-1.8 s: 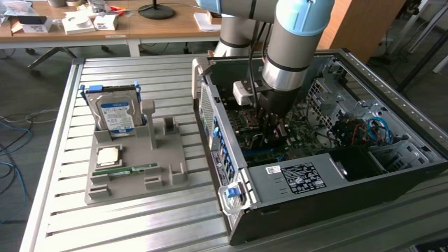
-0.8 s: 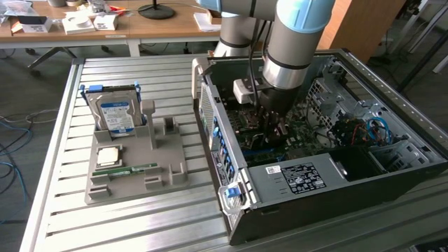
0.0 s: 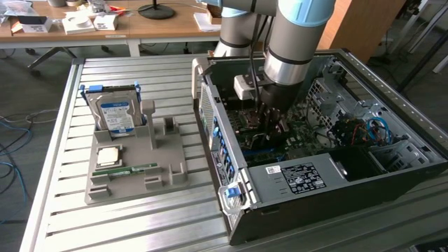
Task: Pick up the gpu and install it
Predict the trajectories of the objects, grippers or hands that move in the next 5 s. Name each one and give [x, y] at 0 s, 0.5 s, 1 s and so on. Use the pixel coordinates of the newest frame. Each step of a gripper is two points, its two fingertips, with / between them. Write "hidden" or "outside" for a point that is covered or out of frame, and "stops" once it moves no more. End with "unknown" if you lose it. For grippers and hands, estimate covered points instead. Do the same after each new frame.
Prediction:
gripper: [263, 133]/[267, 142] [263, 130]/[268, 140] [265, 126]/[270, 135] [266, 121]/[271, 131] [267, 118]/[273, 127] [268, 114]/[274, 124] [269, 110]/[275, 120] [270, 108]/[276, 118] stops

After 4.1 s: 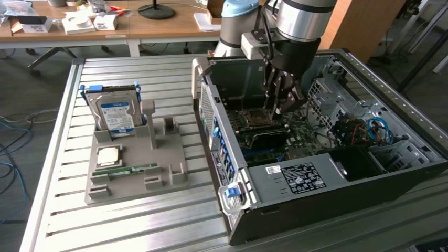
gripper: [270, 108]/[276, 118] [270, 108]/[276, 118] [272, 110]/[275, 116] [272, 116]/[272, 116] [272, 117]/[272, 117] [271, 117]/[271, 117] [268, 116]/[268, 116] [266, 116]/[266, 116] [265, 118]/[265, 119] stops

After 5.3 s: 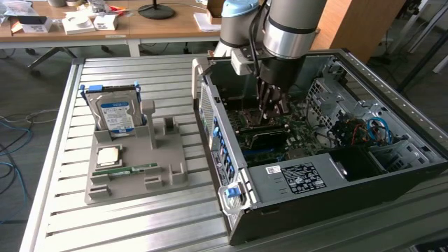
gripper: [264, 121]/[264, 122] [263, 124]/[264, 124] [263, 125]/[263, 125] [263, 127]/[263, 127] [262, 128]/[262, 128] stops

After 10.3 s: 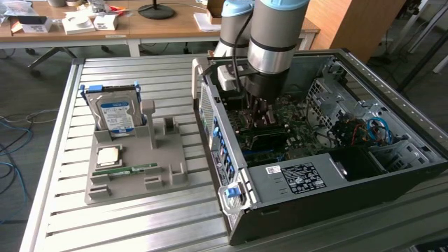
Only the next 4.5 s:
gripper: [257, 129]/[257, 129] [255, 129]/[255, 129] [253, 129]/[253, 130] [247, 130]/[248, 131] [243, 131]/[243, 131] [243, 131]/[243, 131] [245, 129]/[246, 130] [246, 129]/[246, 130] [243, 130]/[243, 130] [241, 131]/[241, 131]

